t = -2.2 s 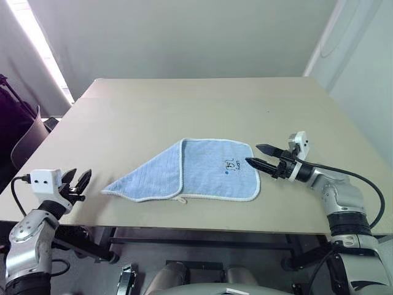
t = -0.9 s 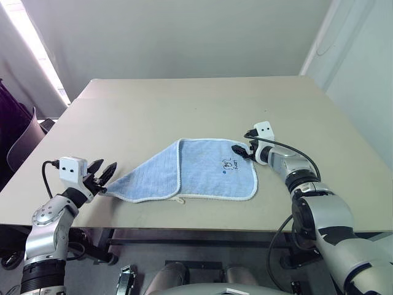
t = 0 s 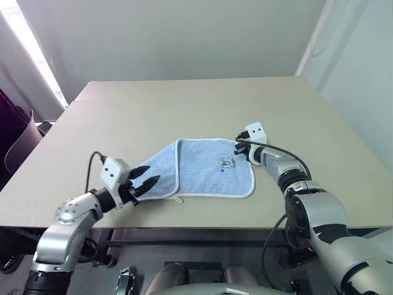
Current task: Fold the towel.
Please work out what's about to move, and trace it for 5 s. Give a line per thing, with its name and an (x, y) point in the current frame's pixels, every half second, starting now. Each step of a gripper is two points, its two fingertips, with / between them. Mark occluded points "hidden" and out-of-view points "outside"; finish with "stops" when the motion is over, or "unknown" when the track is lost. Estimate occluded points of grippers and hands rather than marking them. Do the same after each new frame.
light blue towel: (187, 171) (187, 171) (187, 171) (187, 171) (187, 171) (187, 171) (185, 169) (180, 147) (178, 119) (177, 139) (179, 171)
left gripper: (150, 166)/(160, 175) (166, 176)/(176, 188) (170, 177)/(181, 191) (171, 180)/(181, 192) (171, 185)/(178, 194) (170, 184)/(177, 193) (150, 170)/(152, 172) (110, 125)/(112, 126) (101, 102)/(102, 103) (97, 139)/(98, 141) (91, 176)/(93, 177)
right gripper: (237, 143)/(235, 146) (237, 143)/(235, 146) (238, 143)/(236, 146) (238, 143)/(236, 146) (238, 143)/(236, 146) (238, 143)/(236, 146) (239, 140)/(237, 142) (244, 115)/(242, 117) (248, 90)/(246, 92) (250, 128)/(247, 131) (255, 171)/(252, 175)

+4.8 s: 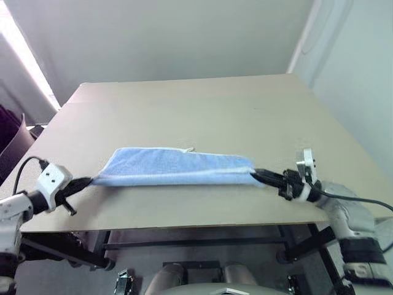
light blue towel: (177, 168) (182, 175) (184, 172) (182, 172) (182, 172) (179, 172) (174, 171) (174, 171) (184, 172) (193, 173) (195, 173)
left gripper: (91, 178)/(93, 179) (91, 172)/(93, 174) (111, 155)/(113, 156) (97, 143)/(119, 154) (120, 149)/(137, 163) (138, 164)/(153, 179) stops
right gripper: (254, 170)/(251, 174) (257, 173)/(254, 176) (251, 159)/(249, 160) (252, 150)/(239, 158) (260, 167)/(261, 172) (254, 176)/(260, 186) (242, 172)/(250, 181) (241, 170)/(246, 175) (245, 172)/(247, 175) (240, 173)/(241, 175) (217, 183)/(217, 184)

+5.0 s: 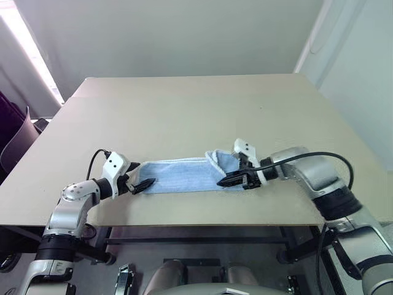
light blue towel: (195, 173) (192, 175) (192, 175) (187, 176) (188, 176) (194, 176) (199, 176) (180, 176) (157, 176) (169, 175) (180, 174)
left gripper: (141, 163)/(156, 179) (138, 167)/(154, 182) (129, 165)/(146, 178) (119, 172)/(137, 180) (124, 178)/(139, 184) (136, 179)/(146, 183) (147, 180)/(152, 183) (132, 175)/(134, 177) (109, 167)/(111, 169) (155, 166)/(156, 168) (196, 171)/(198, 174)
right gripper: (217, 183)/(217, 184) (203, 175)/(203, 189) (206, 140)/(198, 152) (202, 159)/(193, 174) (204, 151)/(192, 167) (208, 140)/(194, 156) (212, 130)/(196, 144) (222, 130)/(206, 143) (232, 131)/(215, 142) (243, 132)/(226, 142) (255, 134)/(236, 142)

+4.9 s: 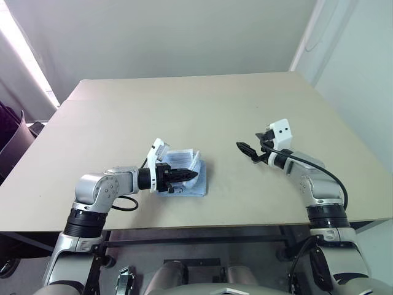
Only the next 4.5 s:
light blue towel: (180, 173) (181, 175) (183, 176) (184, 178) (183, 177) (182, 176) (176, 177) (169, 178) (163, 142) (157, 106)
left gripper: (196, 172)/(198, 175) (195, 167)/(199, 173) (193, 162)/(200, 172) (191, 157)/(201, 171) (162, 170)/(173, 183) (133, 183)/(144, 195) (130, 189)/(141, 201) (133, 192)/(145, 203) (118, 188)/(132, 197) (103, 184)/(119, 190)
right gripper: (255, 134)/(236, 143) (253, 132)/(234, 140) (250, 130)/(231, 138) (247, 128)/(229, 136) (225, 145)/(219, 152) (204, 161)/(209, 167) (192, 171)/(201, 178) (181, 177)/(191, 187) (172, 143)/(178, 151) (163, 109)/(166, 114)

